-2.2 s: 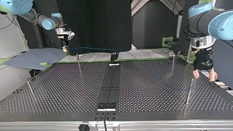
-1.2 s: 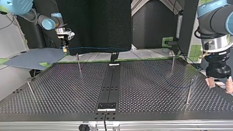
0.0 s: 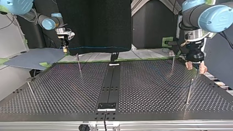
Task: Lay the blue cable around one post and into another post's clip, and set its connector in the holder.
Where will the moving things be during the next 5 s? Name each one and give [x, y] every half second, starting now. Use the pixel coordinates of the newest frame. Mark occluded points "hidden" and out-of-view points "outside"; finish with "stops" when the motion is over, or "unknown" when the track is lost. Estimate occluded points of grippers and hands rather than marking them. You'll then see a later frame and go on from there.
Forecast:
blue cable: [150, 64] [151, 64] [151, 64] [150, 65] [147, 66] [145, 68] stops
robot's left gripper: [195, 66] [197, 71] [202, 78] [207, 86] [212, 95] [211, 95] [198, 87] [200, 89] [199, 86] [198, 83] [199, 82]

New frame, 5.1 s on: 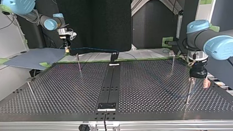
robot's left gripper: [199, 81] [195, 75] [204, 73] [212, 78] [219, 83] [215, 82] [212, 80] [212, 79] [211, 79] stops

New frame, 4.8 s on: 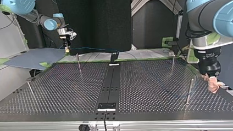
robot's left gripper: [210, 79] [210, 78] [210, 78] [210, 78] [189, 74] [166, 65] [153, 55] [137, 58] [116, 61] [96, 60] [86, 48]

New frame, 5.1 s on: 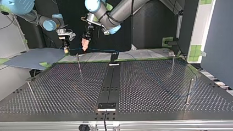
robot's left gripper: [85, 44] [78, 35] [86, 45] [92, 43] [97, 43] [100, 39] [101, 37] [97, 40] [94, 42] [95, 45] [99, 50]

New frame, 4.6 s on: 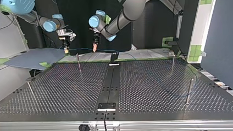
blue cable: [145, 68] [144, 68] [143, 68] [142, 69] [141, 70] [140, 70] [140, 71] [139, 71] [139, 71] stops
robot's left gripper: [95, 46] [99, 51] [102, 53] [99, 54] [96, 55] [95, 55] [97, 58] [95, 56] [96, 57] [97, 60] [95, 59]
robot's right gripper: [67, 50] [67, 50] [66, 50] [64, 50] [62, 54] [61, 54] [60, 55] [60, 55] [59, 56] [58, 57] [57, 58]

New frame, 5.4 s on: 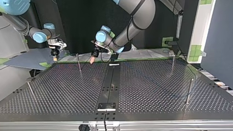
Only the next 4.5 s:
robot's left gripper: [93, 59] [93, 60] [96, 62] [99, 64] [99, 64] [101, 64] [101, 61] [97, 59] [98, 59] [98, 53]
robot's right gripper: [56, 58] [56, 59] [56, 59] [54, 60] [52, 61] stops

